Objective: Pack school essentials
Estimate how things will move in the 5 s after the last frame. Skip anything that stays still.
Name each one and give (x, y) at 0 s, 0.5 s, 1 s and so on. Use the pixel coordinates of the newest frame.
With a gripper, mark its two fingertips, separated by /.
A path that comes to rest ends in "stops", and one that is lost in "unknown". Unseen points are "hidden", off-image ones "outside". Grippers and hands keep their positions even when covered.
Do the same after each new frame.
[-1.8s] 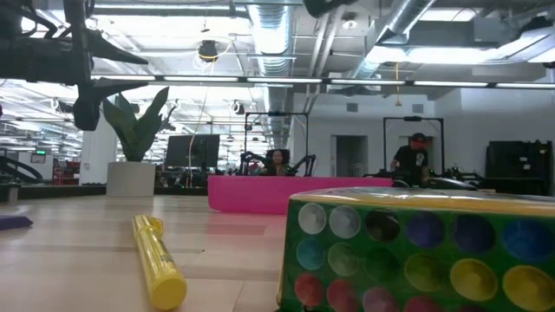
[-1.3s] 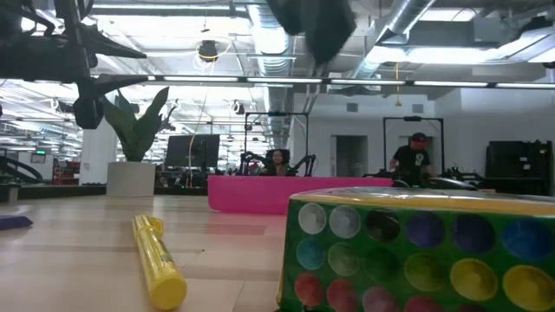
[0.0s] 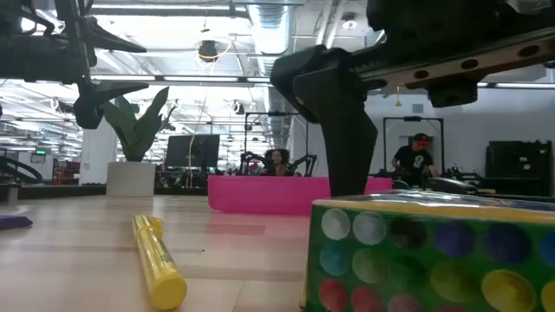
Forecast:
green and yellow crayon box: (442, 257) (455, 256) (468, 255) (468, 255) (421, 250) (356, 242) (277, 236) (277, 236) (282, 238) (288, 240) (291, 237)
yellow highlighter: (157, 260) (157, 260) (157, 260) (157, 260) (157, 260) (151, 259) (125, 256) (113, 257) stops
robot's right gripper: outside/(347, 250) (522, 84)/(328, 102) (525, 160)/(332, 125) outside/(381, 200) (471, 276)/(320, 214) (403, 252)/(313, 204) (380, 236)/(318, 202) (344, 198)/(327, 191) (349, 142)/(338, 177) (335, 201)/(337, 223) (343, 224)/(344, 229)

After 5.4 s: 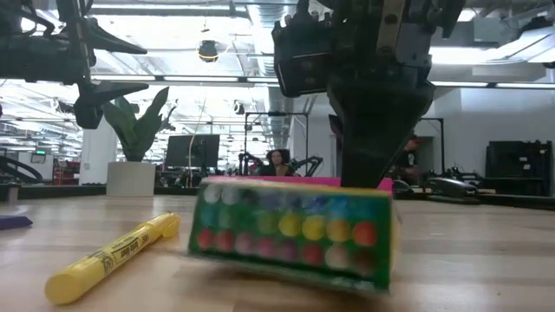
green and yellow crayon box: (292, 231) (266, 113) (293, 120) (323, 142) (333, 155) (344, 172) (341, 180) (347, 186) (345, 186) (345, 188) (349, 197)
robot's right gripper: (344, 223)/(344, 223) (316, 136)/(316, 137) (330, 122)/(330, 123) (357, 141)/(357, 141) (346, 140)/(346, 140) (354, 161)/(354, 161) (355, 172)/(355, 172) (352, 171)/(352, 171) (351, 171)/(351, 171) (350, 171)/(350, 172) (335, 151)/(336, 154)

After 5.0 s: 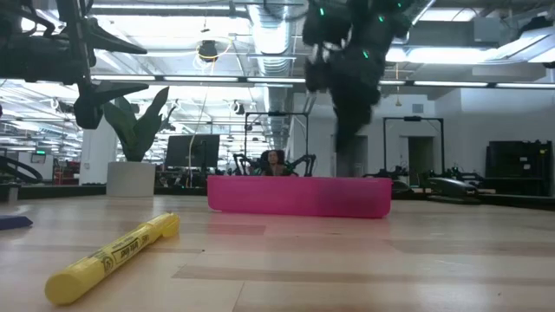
yellow highlighter: (113, 257) (113, 257) (113, 257) (113, 257) (113, 257) (111, 255) (131, 245) (264, 245) (387, 260) (335, 245) (338, 244)
robot's right gripper: (335, 151)/(336, 154) outside/(256, 6) (207, 11)/(178, 26) (148, 117)/(97, 112) (169, 203)/(104, 183) (191, 246)/(158, 236) (194, 263)/(188, 262) (187, 209)/(186, 209) (290, 115)/(276, 135) (328, 70)/(312, 112) (248, 204)/(246, 214)

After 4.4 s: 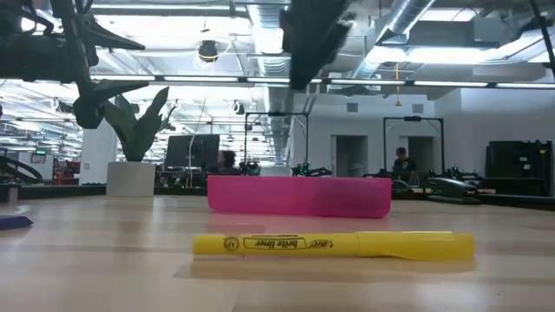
yellow highlighter: (335, 245) (337, 244) (340, 243) (354, 245) (384, 250) (415, 255) (414, 254) (405, 250) (372, 207) (333, 154) (300, 120)
robot's right gripper: (309, 57)/(302, 92) (248, 171)/(247, 190) (284, 307)/(282, 293) (294, 294)/(294, 292) (274, 183)/(275, 183) (420, 160)/(392, 173) (504, 294)/(444, 276) outside outside (346, 140)/(347, 143) (301, 128)/(303, 129)

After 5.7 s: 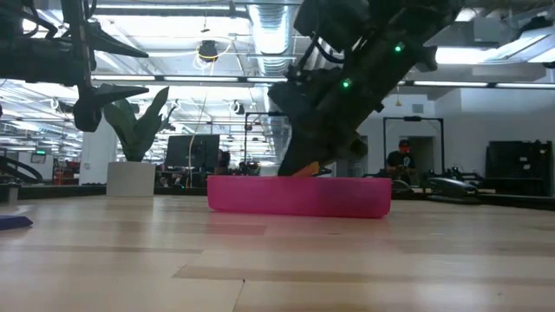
yellow highlighter: (286, 179) (284, 185) (276, 201) stops
purple eraser: (10, 223) (10, 223) (10, 223) (10, 223) (10, 223) (10, 223) (22, 228) (25, 231) (25, 231) (25, 231) (60, 233)
robot's left gripper: (149, 90)/(149, 60) (149, 90)/(149, 60) (149, 89)/(149, 59) (117, 81)/(107, 38) outside outside (62, 231)/(71, 219) (173, 178)/(175, 175) outside outside (255, 238)/(255, 238)
robot's right gripper: (277, 178)/(281, 179) (277, 181)/(285, 183) (268, 168)/(284, 174) (197, 52)/(213, 73) (225, 10)/(238, 39) (234, 17)/(248, 46) (262, 18)/(275, 52) (321, 0)/(331, 44) (327, 15)/(338, 53) (329, 17)/(340, 54) (342, 9)/(353, 51)

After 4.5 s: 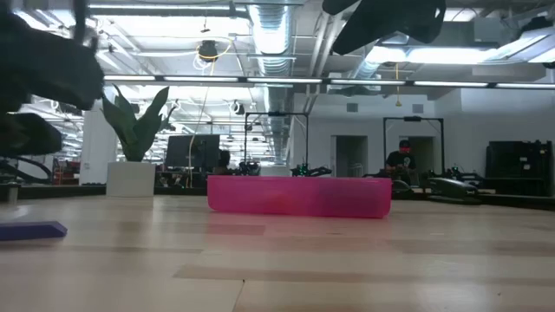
purple eraser: (25, 231) (60, 233) (95, 234) (109, 235) (116, 232) (151, 220) (151, 219) (150, 219) (148, 212) (177, 173) (233, 108)
robot's left gripper: outside (255, 238)/(255, 238) (122, 120)/(122, 120) (94, 176)/(94, 176) (72, 238)/(72, 238) (134, 249)/(134, 249) (129, 266)/(129, 266) (132, 265)/(132, 265) (138, 261)/(138, 261) (44, 163)/(26, 151) outside
robot's right gripper: (329, 17)/(340, 54) (342, 9)/(353, 51) (367, 6)/(373, 47) (362, 6)/(370, 47) (368, 5)/(372, 45) outside/(374, 39) (213, 116)/(243, 167) (96, 172)/(152, 216) (128, 202)/(132, 204) (168, 139)/(171, 142) (230, 82)/(231, 84)

